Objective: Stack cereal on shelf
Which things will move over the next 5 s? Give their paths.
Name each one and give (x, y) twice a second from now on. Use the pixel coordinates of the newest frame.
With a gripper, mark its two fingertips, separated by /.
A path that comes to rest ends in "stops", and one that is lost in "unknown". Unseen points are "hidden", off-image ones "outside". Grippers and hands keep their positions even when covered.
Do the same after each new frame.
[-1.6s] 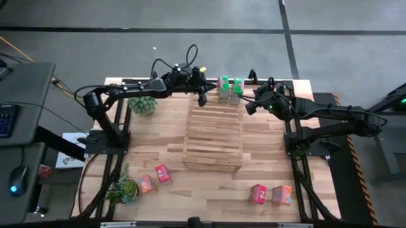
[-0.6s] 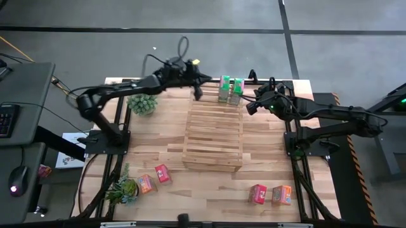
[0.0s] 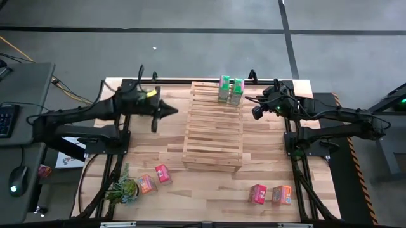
pink cereal box: (164, 175) hidden hidden hidden (164, 175) (166, 170) (168, 163) (170, 155) stops
robot's left gripper: (178, 111)/(178, 111) (176, 142)/(168, 155) (179, 163)/(170, 177) (172, 173)/(164, 185) (169, 170)/(160, 181) (167, 170)/(157, 180) (170, 168)/(160, 176) (172, 164)/(162, 173) (169, 144)/(162, 156) (172, 134)/(172, 146) (173, 150)/(173, 151)
robot's right gripper: (257, 97)/(257, 97) (256, 97)/(257, 97) (257, 97)/(257, 97) (256, 97)/(256, 97) (256, 98)/(256, 98) (256, 99)/(256, 99) (256, 99)/(256, 99) (256, 99)/(256, 99) (256, 105)/(256, 105) (259, 105)/(259, 105) (260, 104)/(260, 104)

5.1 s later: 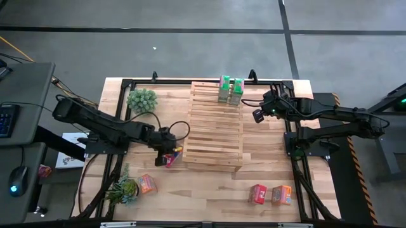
pink cereal box: (171, 156) (160, 145) (154, 144) (152, 147) (159, 145) (159, 139) (160, 134) (161, 134) (160, 135) (160, 137) (162, 130)
robot's left gripper: (172, 152)/(172, 152) (166, 135)/(166, 135) (155, 134)/(155, 134) (139, 143)/(139, 143) (158, 154)/(158, 154) (173, 136)/(173, 136) (170, 129)/(170, 129) (160, 142)/(160, 142) (152, 143)/(152, 143) (151, 144)/(151, 144) (149, 150)/(149, 150)

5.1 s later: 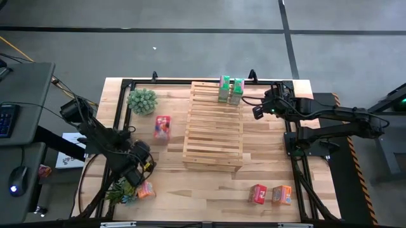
pink cereal box: (162, 128) (164, 125) (164, 125) (164, 127) (165, 128) (166, 130) (166, 133) (167, 131) (168, 122) (170, 119) (170, 119)
robot's left gripper: (149, 150)/(149, 150) (159, 137)/(159, 137) (161, 128)/(161, 128) (162, 129)/(162, 129) (163, 132)/(163, 132) (165, 139)/(165, 139) (168, 142)/(168, 142) (167, 148)/(167, 148) (163, 132)/(163, 132) (161, 128)/(161, 128) (164, 132)/(164, 132)

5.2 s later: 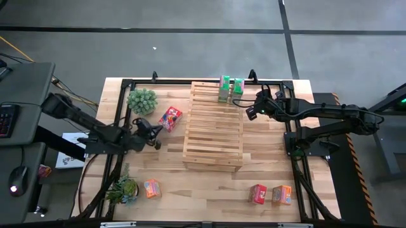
pink cereal box: (170, 119) (170, 119) (170, 119) (169, 120) (168, 122) (167, 124) (166, 125) (161, 128) (162, 128) (162, 128) hidden
robot's left gripper: (163, 127)/(163, 127) (162, 124)/(162, 124) (160, 124)/(160, 124) (160, 129)/(160, 129) (160, 131)/(160, 131) (160, 133)/(160, 133) (159, 133)/(159, 133) (157, 134)/(157, 134) (156, 151)/(156, 151) (167, 138)/(168, 147) (157, 121)/(153, 133)

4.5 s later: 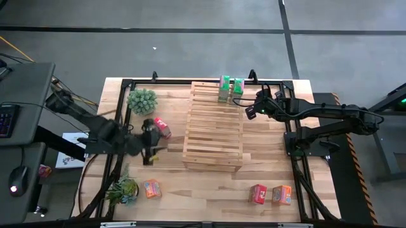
pink cereal box: (162, 128) hidden hidden hidden hidden hidden hidden hidden (233, 119) (232, 116) (232, 113)
robot's left gripper: (167, 138)/(168, 147) (157, 121)/(153, 133) (163, 124)/(156, 133) (165, 120)/(157, 130) (162, 124)/(157, 131) (159, 112)/(156, 118) (205, 108)/(203, 114) (224, 112)/(221, 117) (228, 109)/(224, 116) (232, 107)/(227, 117) (234, 102)/(229, 112)
robot's right gripper: (255, 100)/(255, 100) (256, 99)/(256, 99) (256, 100)/(256, 100) (256, 100)/(256, 100) (256, 100)/(256, 100) (255, 100)/(256, 100) (252, 96)/(252, 96) (264, 88)/(264, 88) (260, 90)/(260, 90) stops

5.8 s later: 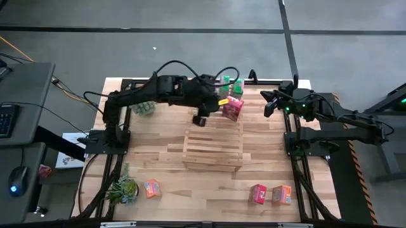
robot's left gripper: (219, 96)/(217, 106) (213, 121)/(213, 121) (221, 123)/(221, 123) (224, 113)/(224, 113) (224, 109)/(224, 109) (227, 110)/(227, 110) (228, 111)/(228, 111) (229, 116)/(229, 116) stops
robot's right gripper: (260, 92)/(260, 92) (260, 103)/(260, 103) (252, 109)/(252, 109) (248, 109)/(248, 109) (240, 109)/(240, 109) (239, 115)/(239, 115) (238, 118)/(238, 118) (238, 117)/(238, 117) (239, 116)/(239, 116) stops

